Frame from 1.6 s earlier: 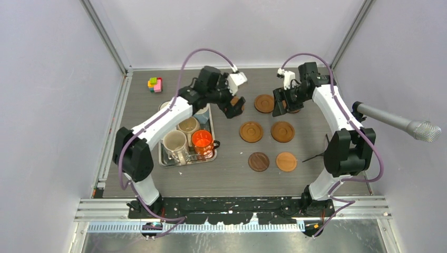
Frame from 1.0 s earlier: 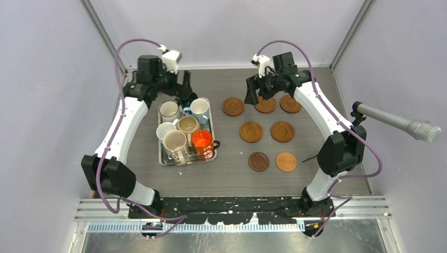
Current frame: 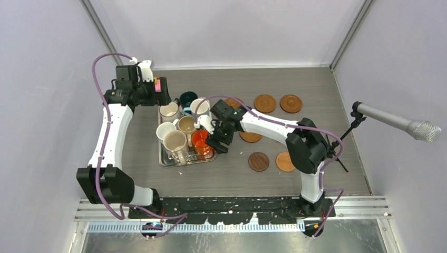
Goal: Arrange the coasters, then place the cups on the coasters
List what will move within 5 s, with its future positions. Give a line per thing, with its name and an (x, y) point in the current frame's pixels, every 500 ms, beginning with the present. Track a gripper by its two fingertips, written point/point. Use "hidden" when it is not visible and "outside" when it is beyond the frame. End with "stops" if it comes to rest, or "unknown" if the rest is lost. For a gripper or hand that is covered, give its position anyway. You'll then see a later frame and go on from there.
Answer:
orange mug: (202, 143) (204, 141) (206, 139) (211, 132) (221, 116) (232, 100) (232, 97) (232, 98) stops
robot's left gripper: (150, 100)/(171, 99) (150, 99)/(171, 99) (150, 99)/(170, 98) (151, 96)/(171, 96) (152, 95)/(171, 94) (146, 88)/(166, 88) stops
robot's right gripper: (219, 152)/(222, 139) (214, 147)/(216, 139) (216, 147)/(217, 144) (224, 135)/(225, 133) (245, 108)/(247, 106) (241, 108)/(243, 107) (238, 105)/(240, 104) (238, 106)/(240, 104) (239, 108)/(241, 106) (239, 109)/(243, 105) (241, 111)/(248, 104)

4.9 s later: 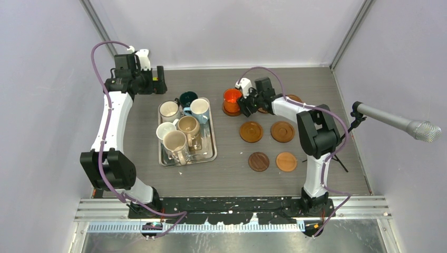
tall cream patterned mug: (177, 146) (177, 146) (177, 146) (177, 146) (177, 146) (177, 146) (177, 146) (177, 146) (179, 147) (199, 133) (235, 107)
robot's left gripper: (145, 88)/(166, 88) (145, 95)/(166, 93) (142, 103)/(163, 99) (136, 105)/(158, 101) (134, 114)/(157, 111) (131, 114)/(155, 112) (133, 114)/(156, 113) (134, 114)/(157, 113) (134, 114)/(157, 113) (135, 113)/(157, 112) (134, 105)/(157, 105)
robot's right gripper: (241, 111)/(248, 104) (235, 113)/(244, 104) (206, 141)/(216, 131) (189, 150)/(201, 140) (177, 160)/(191, 149) (186, 159)/(192, 154) (186, 156)/(193, 150) (187, 154)/(189, 151) (191, 155)/(193, 152) (197, 152)/(199, 149) (244, 118)/(247, 116)

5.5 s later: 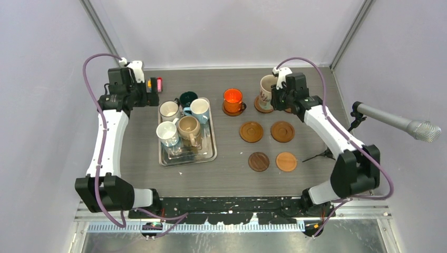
robot's right gripper: (272, 103)/(276, 102) (269, 99)/(272, 98) (270, 102)/(273, 101) (270, 104)/(273, 102) (272, 101)/(275, 100) (271, 102)/(274, 100) (272, 102)/(277, 99) (275, 102)/(282, 98) (274, 101)/(286, 93) (248, 82)/(263, 72) (199, 133)/(212, 124)

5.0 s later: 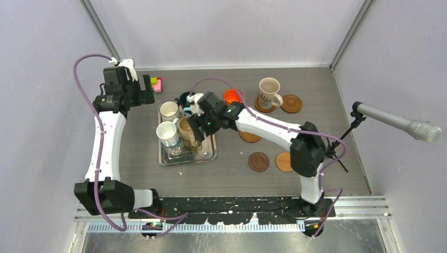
round tan mug: (189, 129) (187, 129) (187, 129) (187, 129) (199, 114) (213, 94) (231, 73) (274, 76) (298, 84) (298, 92) (294, 95)
robot's left gripper: (129, 100)/(152, 96) (129, 102)/(152, 99) (128, 105)/(150, 101) (127, 105)/(150, 101) (127, 105)/(150, 101) (127, 105)/(150, 102) (133, 101)/(155, 99) (137, 99)/(159, 98) (138, 97)/(160, 96) stops
robot's right gripper: (197, 137)/(210, 128) (190, 139)/(202, 132) (192, 139)/(200, 134) (196, 138)/(199, 136) (198, 139)/(201, 136) (197, 131)/(199, 129) (236, 88)/(239, 87) (288, 85)/(292, 85) (304, 97)/(308, 97) (299, 103)/(303, 102) (298, 107)/(301, 106)

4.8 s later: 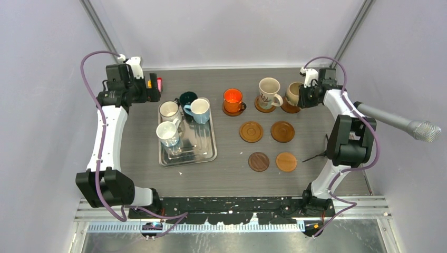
white and pale blue mug: (168, 134) (168, 134) (168, 134) (168, 134) (168, 134) (168, 134) (168, 134) (168, 134) (169, 135) (172, 137) (175, 140)
robot's left gripper: (138, 95)/(160, 94) (138, 94)/(159, 94) (138, 95)/(159, 94) (138, 95)/(160, 94) (139, 95)/(160, 94) (139, 95)/(160, 94) (141, 98)/(162, 98) (143, 113)/(163, 114) (154, 121)/(171, 121) (163, 124)/(177, 124) (181, 131)/(193, 136)
robot's right gripper: (299, 105)/(302, 104) (298, 106)/(301, 105) (297, 106)/(300, 105) (297, 107)/(300, 106) (295, 107)/(303, 105) (298, 107)/(308, 104) (291, 103)/(302, 99) (242, 108)/(250, 101) (233, 113)/(240, 106) stops

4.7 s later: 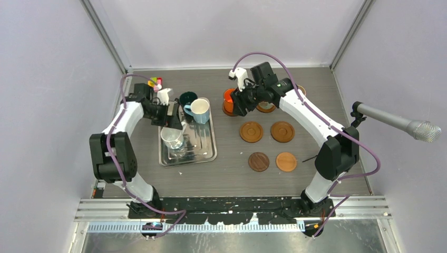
white and pale blue mug: (172, 138) (177, 141) (182, 145) (182, 146) (186, 143) (197, 134) (210, 126) (230, 124) (250, 122) (251, 125) (250, 126)
robot's left gripper: (169, 126)/(183, 128) (183, 129)/(196, 136) (143, 108)/(162, 109) (133, 111)/(153, 110) (131, 113)/(152, 110) (132, 114)/(153, 111) (134, 113)/(154, 110) (137, 111)/(156, 107) stops
robot's right gripper: (233, 113)/(240, 106) (229, 117)/(235, 109) (204, 142)/(207, 132) (199, 148)/(199, 138) (196, 148)/(196, 143) (200, 147)/(200, 144) (228, 130)/(229, 127) (259, 134)/(262, 132) (260, 133)/(263, 131) (260, 137)/(263, 135) (257, 140)/(264, 134)

